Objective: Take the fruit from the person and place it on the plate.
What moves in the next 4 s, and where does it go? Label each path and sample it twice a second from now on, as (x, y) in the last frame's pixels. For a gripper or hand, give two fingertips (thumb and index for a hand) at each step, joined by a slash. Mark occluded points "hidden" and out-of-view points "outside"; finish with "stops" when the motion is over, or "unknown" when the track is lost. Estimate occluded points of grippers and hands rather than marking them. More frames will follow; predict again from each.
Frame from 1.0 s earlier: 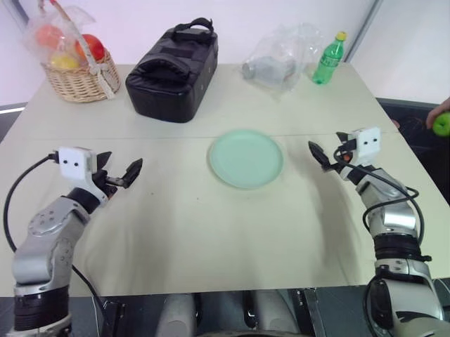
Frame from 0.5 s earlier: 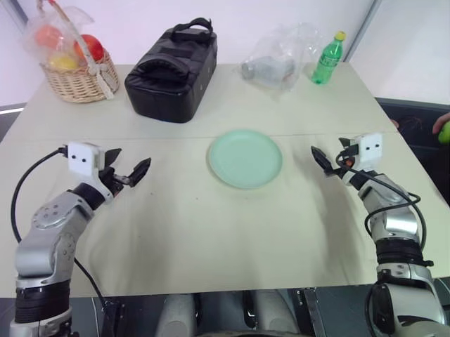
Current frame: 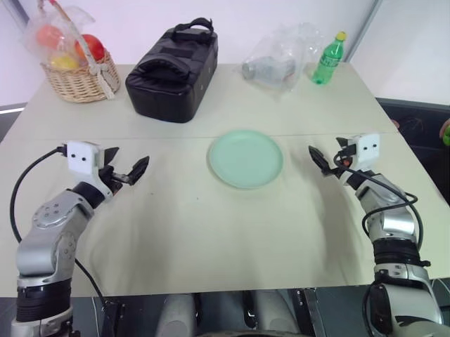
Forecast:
green apple: (449, 136) (434, 98) (314, 67) (305, 75) (309, 75) (315, 78) (310, 90) (289, 118) (268, 145)
left gripper: (119, 147)/(149, 156) (119, 147)/(149, 156) (119, 145)/(149, 154) (127, 126)/(153, 143) (141, 105)/(161, 131) (143, 111)/(165, 135) (140, 119)/(163, 142) (139, 131)/(162, 153) (138, 143)/(161, 163)
right gripper: (309, 146)/(336, 138) (308, 146)/(335, 138) (307, 146)/(334, 137) (309, 145)/(336, 137) (312, 121)/(338, 118) (307, 82)/(331, 86) (294, 83)/(320, 85) (279, 100)/(303, 97) (264, 116)/(287, 110)
human hand: (449, 131)/(441, 137) (449, 94)/(416, 98) (333, 60)/(290, 55) (326, 67)/(280, 61) (329, 66)/(281, 61) (338, 68)/(285, 65) (342, 68)/(285, 69) outside outside

